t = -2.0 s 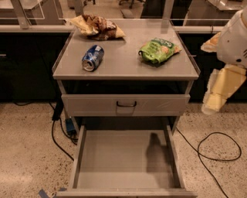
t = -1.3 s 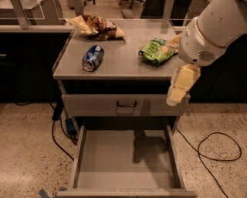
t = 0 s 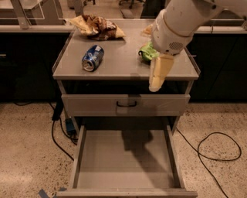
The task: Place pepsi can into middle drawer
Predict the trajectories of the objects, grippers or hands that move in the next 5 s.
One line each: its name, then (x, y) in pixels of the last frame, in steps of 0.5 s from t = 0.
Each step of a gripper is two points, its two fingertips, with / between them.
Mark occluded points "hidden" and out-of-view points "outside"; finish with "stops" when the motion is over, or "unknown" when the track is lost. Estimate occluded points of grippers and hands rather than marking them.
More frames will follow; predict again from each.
robot gripper with yellow fingers: (154, 90)/(141, 34) (142, 80)/(125, 27) (132, 79)/(114, 30) (127, 76)/(107, 31) (129, 67)/(106, 26) (120, 68)/(96, 28) (110, 72)/(86, 34) (113, 72)/(88, 33) (113, 69)/(86, 32) (110, 68)/(80, 32) (107, 71)/(76, 37)

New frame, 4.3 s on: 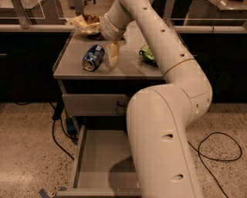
blue pepsi can: (93, 58) (93, 58) (88, 58) (83, 58) (82, 59) (81, 57) (80, 53) (78, 41) (79, 27) (80, 28) (87, 38)
robot gripper with yellow fingers: (112, 66)/(83, 31) (107, 70)/(77, 36) (102, 68)/(78, 41) (96, 65)/(81, 46) (94, 64)/(81, 46) (93, 62)/(80, 45) (92, 58)/(78, 40) (92, 46)/(76, 27) (94, 34)/(76, 12) (96, 37)/(78, 11) (103, 46)/(85, 22)

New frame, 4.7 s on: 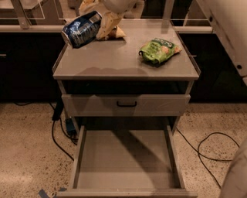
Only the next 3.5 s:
blue pepsi can: (82, 30) (90, 43) (99, 61) (105, 75) (108, 82) (112, 94) (117, 105) (121, 111)
robot gripper with yellow fingers: (98, 38)/(80, 12) (105, 50)/(88, 26) (113, 68)/(98, 45) (117, 82)/(105, 60) (119, 89)/(108, 67) (122, 101)/(113, 80) (123, 111)/(117, 96) (124, 118)/(120, 106)

